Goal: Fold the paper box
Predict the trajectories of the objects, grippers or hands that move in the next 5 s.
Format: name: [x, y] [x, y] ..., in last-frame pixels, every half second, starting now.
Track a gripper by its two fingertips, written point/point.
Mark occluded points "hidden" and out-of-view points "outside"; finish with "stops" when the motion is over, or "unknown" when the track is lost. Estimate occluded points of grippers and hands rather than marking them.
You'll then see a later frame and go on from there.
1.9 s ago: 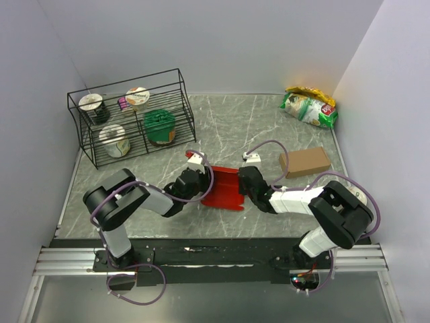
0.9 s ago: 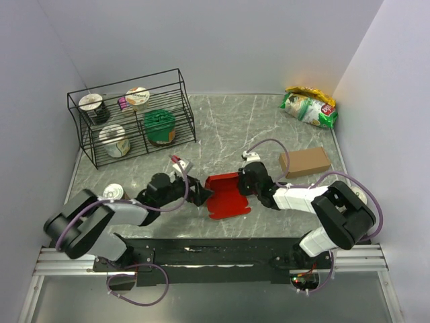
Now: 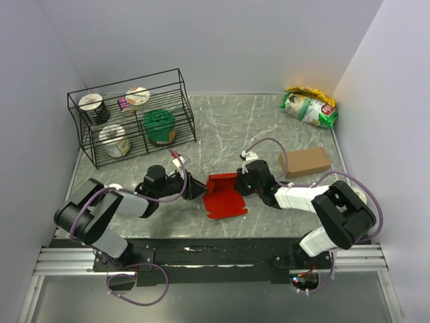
red paper box: [224, 195] [226, 194] [226, 192] [223, 190] [220, 188] stops
robot's left gripper: [205, 186]/[208, 189] [208, 185]/[211, 188] [207, 182]/[213, 187] [205, 177]/[213, 183] [206, 175]/[208, 176] [204, 173]/[205, 173] [202, 172]/[203, 172] [201, 170]/[202, 170] [202, 171]/[206, 171] [193, 169]/[209, 174] [190, 158]/[204, 167]

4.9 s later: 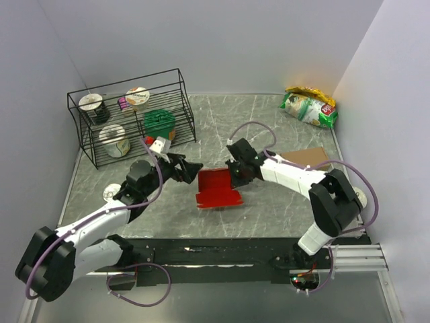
red paper box: [218, 188] [219, 189] [219, 185] [219, 184] [218, 184] [216, 184] [219, 185] [220, 185] [221, 185] [226, 186] [228, 185]
robot's left gripper: [185, 156]/[201, 164] [201, 167]/[212, 174] [206, 164]/[216, 171] [204, 163]/[214, 167] [207, 173]/[216, 177] [193, 166]/[208, 168] [184, 185]/[199, 181] [198, 184]/[211, 181] [189, 188]/[204, 183] [204, 187]/[209, 185] [207, 182]/[212, 182]
robot's right gripper: [232, 186]/[233, 186] [231, 194]/[238, 192] [221, 177]/[240, 172] [243, 173]/[263, 174] [229, 197]/[241, 198] [228, 195]/[243, 195] [246, 180]/[264, 181] [248, 173]/[266, 175] stops

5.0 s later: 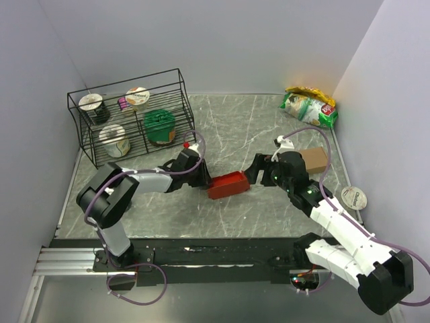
red paper box: [228, 185] [225, 186] [222, 188] [220, 189] [218, 193] [220, 199] [225, 201] [230, 199] stops
robot's left gripper: [207, 182]/[211, 182] [212, 176]/[214, 176] [207, 178]/[208, 178] [205, 173]/[207, 174] [202, 177]/[203, 177] [202, 180]/[204, 181] [204, 183]/[207, 184] [199, 181]/[218, 187] [194, 174]/[211, 181] [204, 189]/[213, 195] [209, 192]/[214, 195]
robot's right gripper: [245, 172]/[264, 172] [250, 173]/[269, 175] [245, 182]/[255, 185] [237, 189]/[243, 190] [231, 190]/[236, 190] [234, 193]/[234, 193] [238, 189]/[239, 189] [245, 185]/[245, 185] [244, 187]/[244, 187] stops

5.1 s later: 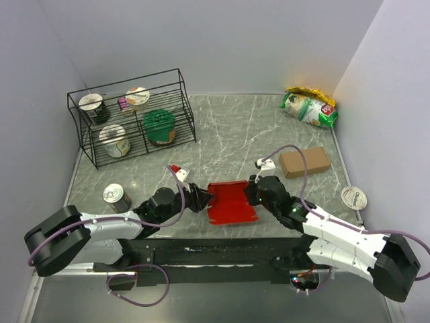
robot's left gripper: [210, 192]/[214, 195] [213, 188]/[215, 189] [216, 184]/[218, 184] [216, 183]/[217, 183] [216, 184]/[217, 184] [219, 185]/[220, 185] [216, 190]/[217, 191] [210, 191]/[211, 192] stops
robot's right gripper: [244, 189]/[245, 189] [246, 188]/[247, 188] [249, 187]/[250, 187] [251, 188]/[252, 187] [252, 188]/[253, 188] [254, 190]/[255, 190] [250, 195]/[251, 195] [245, 197]/[248, 197] [242, 198]/[246, 197] [242, 198]/[242, 198] [242, 195]/[242, 195]

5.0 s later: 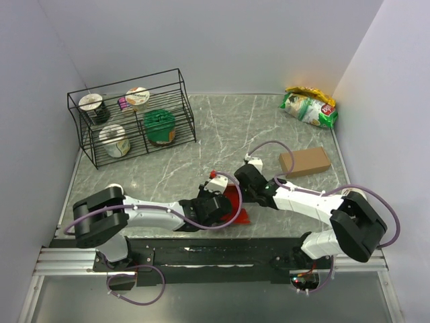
red paper box: [226, 204] [229, 199] [228, 199] [229, 199] [229, 198] [226, 196] [219, 199] [222, 205] [227, 203] stops
robot's left gripper: [207, 190]/[208, 191] [206, 186]/[208, 186] [206, 185]/[207, 186] [210, 185]/[211, 186] [209, 184]/[210, 184] [207, 182]/[208, 182] [199, 181]/[200, 182] [213, 190]/[214, 191] [218, 182]/[225, 190] [208, 168]/[226, 179] [180, 177]/[198, 171]
robot's right gripper: [242, 195]/[242, 195] [242, 188]/[242, 188] [242, 189]/[242, 189] [244, 190]/[244, 190] [243, 190]/[243, 190] [242, 186]/[252, 188] [241, 184]/[261, 183] [239, 188]/[258, 187] [238, 192]/[257, 192] [236, 193]/[254, 192] [226, 198]/[242, 199]

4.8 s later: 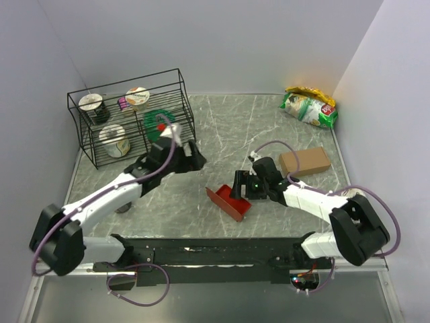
red paper box: [229, 203] [225, 208] [224, 211] [227, 209] [224, 204] [224, 204] [222, 203] stops
robot's left gripper: [186, 163]/[205, 161] [178, 190]/[194, 182] [193, 199]/[207, 189] [214, 182]/[226, 172] [214, 149]/[225, 143] [210, 160]/[224, 169] [208, 183]/[218, 192] [215, 187]/[215, 187] [221, 165]/[227, 186] [208, 153]/[222, 171] [192, 188]/[207, 199]
robot's right gripper: [230, 195]/[247, 195] [219, 208]/[234, 207] [228, 208]/[242, 208] [224, 210]/[237, 212] [230, 204]/[244, 203] [238, 175]/[257, 170] [246, 173]/[266, 170] [246, 181]/[265, 177] [242, 186]/[259, 181] [239, 189]/[254, 182] [236, 187]/[245, 180]

